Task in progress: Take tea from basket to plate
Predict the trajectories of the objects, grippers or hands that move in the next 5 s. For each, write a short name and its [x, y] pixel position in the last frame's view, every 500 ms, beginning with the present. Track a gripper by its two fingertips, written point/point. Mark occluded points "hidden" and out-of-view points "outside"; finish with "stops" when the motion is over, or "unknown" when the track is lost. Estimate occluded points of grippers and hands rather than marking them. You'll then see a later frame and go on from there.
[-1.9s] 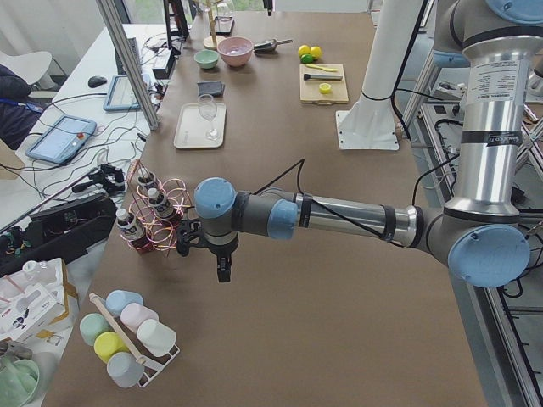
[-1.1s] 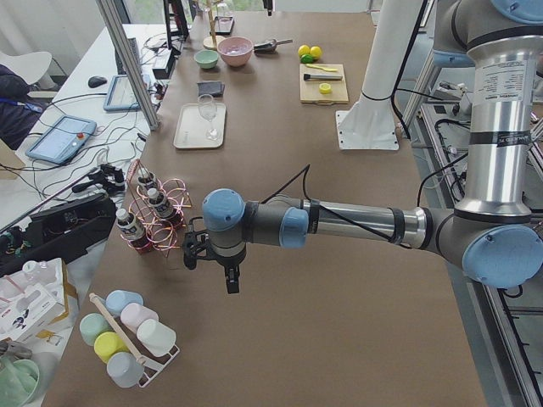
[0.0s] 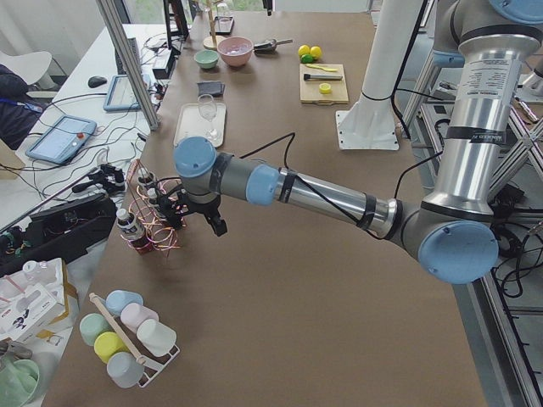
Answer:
copper wire basket: [158, 210] [158, 210] [158, 210] [158, 210] [158, 210] [158, 210] [158, 210] [159, 210] [159, 210] [178, 188] [197, 164]
tea bottle with white cap: [150, 187] [150, 187] [150, 187] [150, 187] [150, 187] [150, 187] [151, 186] [154, 184] [157, 182] [173, 158] [189, 134]
tea bottle with white cap: [164, 209] [164, 209] [164, 209] [164, 209] [164, 209] [164, 209] [164, 208] [164, 208] [165, 207] [184, 184] [205, 160]
tea bottle with white cap: [134, 231] [134, 231] [134, 231] [134, 231] [134, 231] [134, 231] [134, 230] [132, 227] [131, 224] [150, 203] [171, 180]
robot's left gripper: [215, 223]/[198, 200] [200, 197]/[181, 180] [186, 184]/[165, 168] [153, 180]/[131, 168] [140, 180]/[118, 168] [144, 177]/[123, 167] [146, 179]/[127, 170] [143, 180]/[132, 174] [141, 174]/[136, 172] [138, 151]/[132, 148] [176, 106]/[170, 104]

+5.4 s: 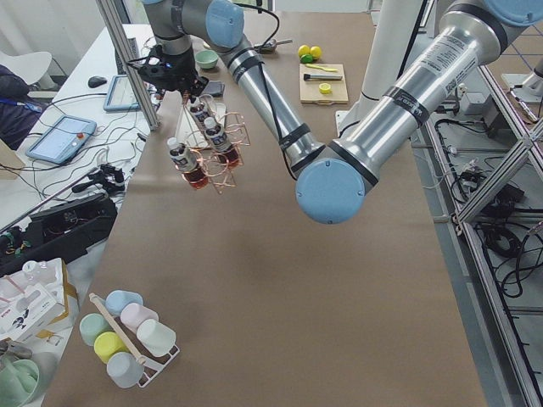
copper wire basket: [212, 146] [235, 136] [258, 127] [273, 120] [274, 117] [274, 114] [285, 115] [285, 113] [282, 110] [280, 106] [286, 102]
tea bottle with white cap: [202, 115] [224, 109] [247, 102] [262, 97] [262, 95] [262, 93] [273, 96] [273, 94] [270, 90] [268, 86] [275, 84]
tea bottle with white cap: [221, 142] [244, 132] [267, 123] [283, 115] [283, 112] [283, 109] [295, 111] [294, 108] [291, 105] [288, 102] [294, 98]
tea bottle with white cap: [187, 164] [213, 153] [240, 142] [258, 133] [260, 130] [262, 127] [273, 129] [273, 126] [270, 122] [268, 118] [274, 115]
robot's left gripper: [213, 97]/[206, 94] [250, 87]/[243, 85] [268, 81]/[262, 80] [277, 78]/[271, 77] [277, 75]/[271, 75] [281, 72]/[276, 71] [284, 69]/[278, 69] [285, 71]/[279, 71] [285, 66]/[279, 66] [282, 61]/[276, 61] [287, 61]/[282, 61]

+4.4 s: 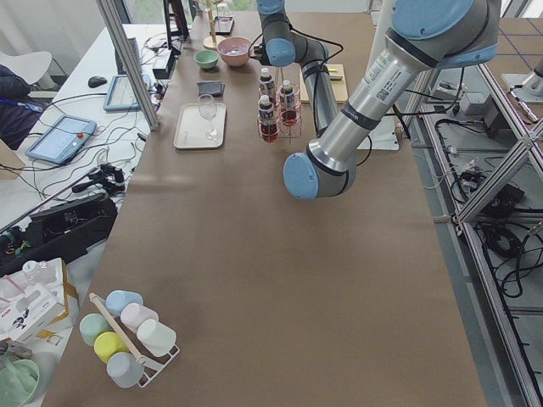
copper wire basket: [279, 107] [285, 102] [289, 101] [290, 102] [288, 107] stops
tea bottle with white cap: [267, 86] [274, 84] [278, 84] [280, 86] stops
tea bottle with white cap: [288, 103] [293, 99] [296, 98] [298, 99] [297, 103] stops
tea bottle with white cap: [267, 119] [274, 116] [277, 115] [278, 116] stops
robot's right gripper: [260, 13]/[258, 6] [259, 14]/[258, 7] [257, 17]/[256, 11] [257, 19]/[256, 13] [257, 20]/[256, 14] [258, 21]/[256, 15] [257, 23]/[255, 16] [256, 33]/[254, 26] [257, 45]/[259, 39] [261, 62]/[266, 55] [264, 68]/[270, 59]

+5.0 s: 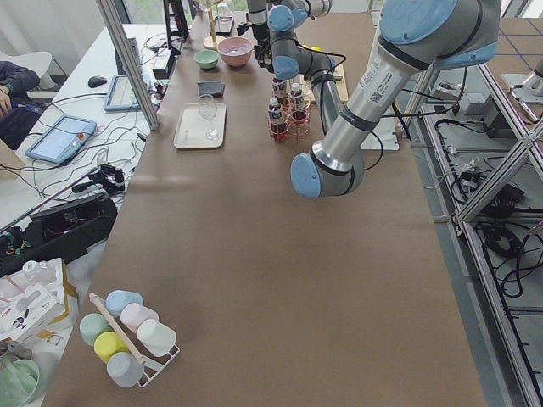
tea bottle with white cap: [279, 90] [280, 90] [281, 90] [281, 90] [281, 90] [283, 89] [284, 86] [280, 79] [277, 72] [263, 73] [243, 79]
robot's right gripper: [263, 68]/[270, 59] [269, 74]/[276, 64] [273, 78]/[278, 67] [276, 78]/[280, 71] [277, 80]/[281, 73] [279, 77]/[281, 73] [285, 67]/[287, 63] [286, 58]/[288, 53] [279, 52]/[281, 47] [270, 48]/[272, 44] [244, 62]/[246, 57]

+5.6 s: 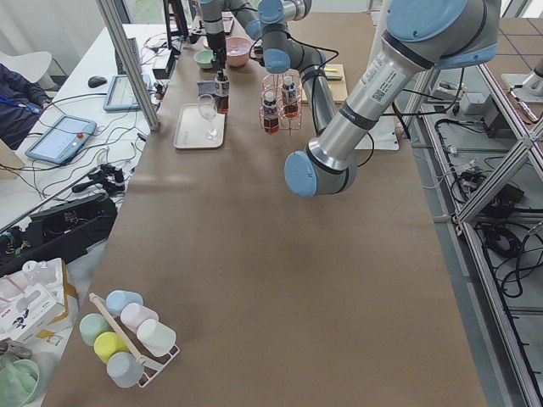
copper wire basket: [281, 100] [273, 102] [264, 107] [251, 136] [235, 160] [213, 176] [190, 189] [170, 202] [163, 210] [162, 215] [161, 218]
tea bottle with white cap: [221, 93] [215, 93] [209, 93] [206, 95] stops
tea bottle with white cap: [289, 98] [281, 100] [273, 105] [261, 133] [244, 157] [222, 172] [199, 186] [179, 199] [173, 207] [172, 213] [171, 216]
tea bottle with white cap: [270, 112] [262, 115] [253, 122] [236, 152] [214, 176] [188, 189] [165, 206] [147, 222] [141, 231] [140, 237] [139, 240]
robot's left gripper: [283, 60]/[277, 59] [275, 59]/[269, 58] [264, 67]/[257, 67] [250, 95]/[243, 94] [225, 119]/[218, 117] [193, 137]/[187, 133] [166, 154]/[159, 152] [155, 164]/[148, 162] [147, 173]/[140, 172] [142, 182]/[135, 180] [138, 188]/[131, 186]
robot's right gripper: [219, 78]/[221, 74] [210, 77]/[212, 73] [207, 79]/[208, 75] [205, 81]/[206, 77] [204, 82]/[206, 76] [204, 82]/[206, 75] [207, 80]/[209, 73] [225, 66]/[225, 59] [248, 43]/[246, 36] [257, 25]/[255, 18] [262, 10]/[260, 3]

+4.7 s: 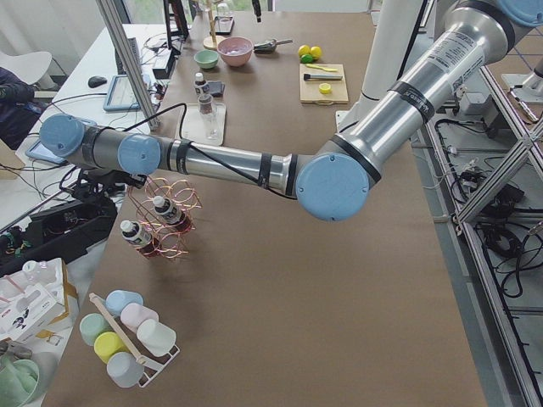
robot's left gripper: [140, 187]/[133, 185] [137, 188]/[131, 185] [138, 188]/[131, 185] [139, 189]/[132, 187] [140, 190]/[133, 188] [141, 192]/[135, 189] [142, 192]/[135, 190] [144, 194]/[132, 188] [145, 197]/[122, 180] [137, 182]/[115, 162] [154, 171]/[133, 148]
robot's right gripper: [259, 18]/[256, 10] [268, 6]/outside stops

